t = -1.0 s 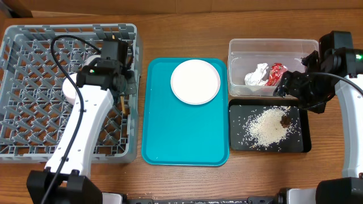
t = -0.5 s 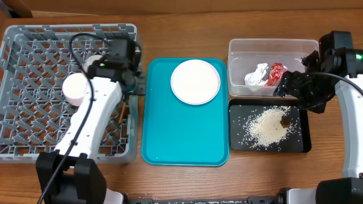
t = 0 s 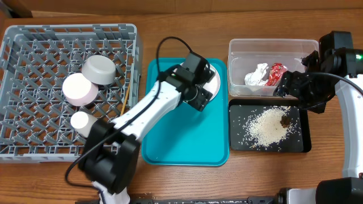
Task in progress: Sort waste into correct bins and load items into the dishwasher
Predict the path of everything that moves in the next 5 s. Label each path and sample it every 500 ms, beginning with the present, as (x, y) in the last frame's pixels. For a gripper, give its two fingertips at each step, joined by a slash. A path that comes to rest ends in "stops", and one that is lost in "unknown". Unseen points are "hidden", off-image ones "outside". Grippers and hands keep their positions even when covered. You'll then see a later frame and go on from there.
white round plate: (195, 82) (172, 98) (165, 63) (136, 59) (129, 72) (126, 83) stops
robot's left gripper: (190, 90)/(206, 101) (193, 111)/(193, 111) (186, 65)/(186, 65) (143, 52)/(143, 52) (114, 70)/(130, 62) (80, 104)/(109, 91) (99, 129)/(129, 121) (91, 143)/(125, 141) (97, 160)/(129, 156) stops
robot's right gripper: (274, 95)/(298, 105) (274, 95)/(298, 105) (274, 95)/(298, 105) (274, 95)/(298, 105) (274, 94)/(298, 104) (249, 68)/(277, 70) (257, 81)/(287, 85) (275, 116)/(308, 118) (275, 119)/(309, 122) (276, 113)/(308, 110) (266, 115)/(295, 114)

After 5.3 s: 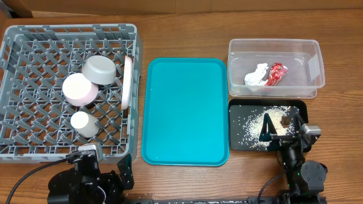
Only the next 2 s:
robot's left gripper: (97, 161)/(130, 156) (97, 141)/(128, 138) (102, 115)/(132, 116) (105, 120)/(134, 119) (105, 120)/(134, 119)

